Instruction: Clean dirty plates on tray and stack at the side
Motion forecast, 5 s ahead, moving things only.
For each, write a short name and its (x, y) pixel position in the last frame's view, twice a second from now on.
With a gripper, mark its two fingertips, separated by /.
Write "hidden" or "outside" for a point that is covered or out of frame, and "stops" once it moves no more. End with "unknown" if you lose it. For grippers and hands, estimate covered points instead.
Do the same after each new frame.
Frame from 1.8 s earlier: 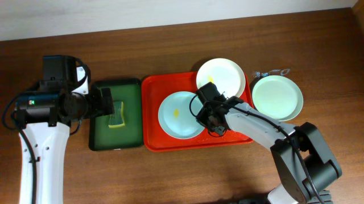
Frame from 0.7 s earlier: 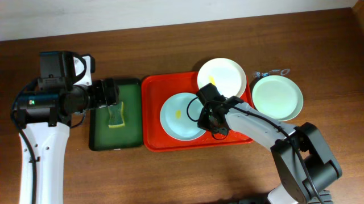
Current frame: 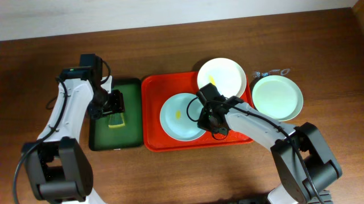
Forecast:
light blue plate: (183, 117) (183, 117) (183, 117) (181, 121) (181, 122) (180, 123) (179, 123) (178, 120) (179, 115) stops
green and yellow sponge: (117, 114) (117, 114) (117, 115) (107, 101) (107, 101) (107, 100) (114, 99) (140, 103) (165, 111) (168, 113) (168, 111)
robot's left gripper: (108, 115)/(124, 111) (113, 114)/(122, 112) (117, 115)/(117, 115) (107, 97)/(107, 97) (108, 97)/(108, 97) (108, 97)/(108, 97) (109, 96)/(109, 96) (140, 98)/(140, 98) (170, 110)/(170, 110) (169, 108)/(169, 108) (176, 112)/(176, 112)

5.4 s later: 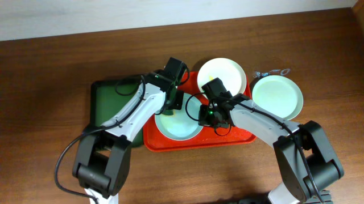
green and yellow sponge: (169, 108) (177, 114) (171, 116) (166, 119) (147, 111) (115, 108) (116, 112) (117, 116) stops
robot's left gripper: (169, 104)/(169, 104) (179, 109)/(179, 109) (168, 112)/(168, 112) (164, 113)/(164, 113) (164, 112)/(164, 112) (114, 108)/(114, 108) (100, 100)/(122, 95) (66, 78)/(95, 67) stops
robot's right gripper: (204, 121)/(205, 121) (204, 121)/(204, 121) (204, 121)/(204, 121) (204, 122)/(205, 122) (204, 122)/(205, 122) (204, 121)/(205, 122) (201, 121)/(208, 122) (203, 123)/(209, 125) (206, 122)/(206, 122) (209, 117)/(210, 117) (211, 112)/(223, 115)

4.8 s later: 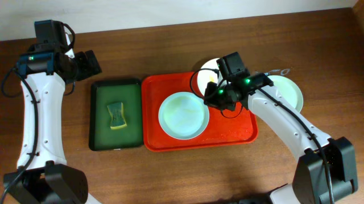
light blue plate: (184, 116) (183, 116) (177, 115) (146, 100) (130, 102) (102, 103) (107, 93) (150, 82) (244, 96) (280, 101) (279, 100)
robot's right gripper: (205, 103)/(210, 104) (203, 117)/(212, 119) (202, 117)/(202, 117) (172, 101)/(172, 101) (155, 98)/(155, 98) (120, 90)/(120, 90) (122, 84)/(122, 84) (187, 78)/(187, 78) (301, 107)/(301, 107) (304, 113)/(307, 115) (302, 124)/(302, 124)

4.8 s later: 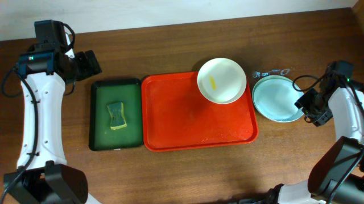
white plate with yellow smear: (222, 80) (222, 80) (222, 80) (222, 80) (222, 80) (222, 80) (222, 80) (225, 87) (225, 91) (225, 92) (215, 97)
robot's right gripper: (300, 109)/(311, 119) (295, 131)/(295, 131) (293, 91)/(305, 100) (233, 61)/(251, 62) (230, 59)/(249, 58) (236, 70)/(243, 69) (242, 70)/(247, 69) (244, 76)/(244, 76) (239, 88)/(249, 88) (246, 101)/(251, 102) (237, 106)/(238, 107)

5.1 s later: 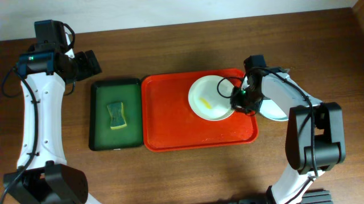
white plate with yellow smear: (212, 98) (212, 97) (211, 97) (201, 104) (194, 109) (194, 109) (194, 109) (194, 109) (194, 109) (195, 111) (194, 108)
robot's right gripper: (231, 110)/(235, 111) (231, 86)/(241, 86) (233, 92)/(237, 91) (221, 109)/(222, 109) (214, 95)/(237, 99) (215, 103)/(231, 104) (212, 102)/(230, 101) (212, 105)/(230, 104) (216, 104)/(223, 104) (213, 115)/(222, 117) (217, 113)/(217, 113)

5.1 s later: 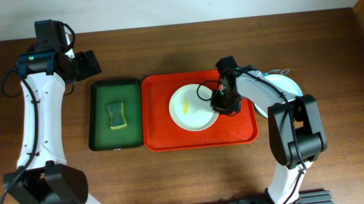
white plate with yellow smear: (194, 107) (195, 108) (196, 109) (197, 109) (196, 109) (196, 109) (196, 109) (196, 109) (196, 110) (190, 113) (182, 116)
green and yellow sponge: (117, 116) (117, 116) (117, 116) (117, 116) (117, 116) (117, 116) (117, 115) (117, 115) (116, 115) (116, 108) (119, 102)
robot's left gripper: (66, 78)/(95, 67) (66, 78)/(95, 67) (66, 78)/(95, 67) (66, 78)/(95, 67) (68, 86)/(96, 75) (111, 116)/(127, 114) (106, 115)/(120, 112) (113, 115)/(120, 114) (116, 115)/(116, 115) (109, 101)/(109, 101) (119, 101)/(119, 101)
robot's right gripper: (215, 112)/(219, 113) (215, 101)/(225, 103) (219, 109)/(222, 109) (221, 113)/(221, 113) (220, 113)/(220, 113) (219, 113)/(220, 113) (219, 113)/(220, 113) (219, 113)/(220, 113) (219, 113)/(220, 113) (207, 117)/(208, 117) (206, 115)/(206, 115)

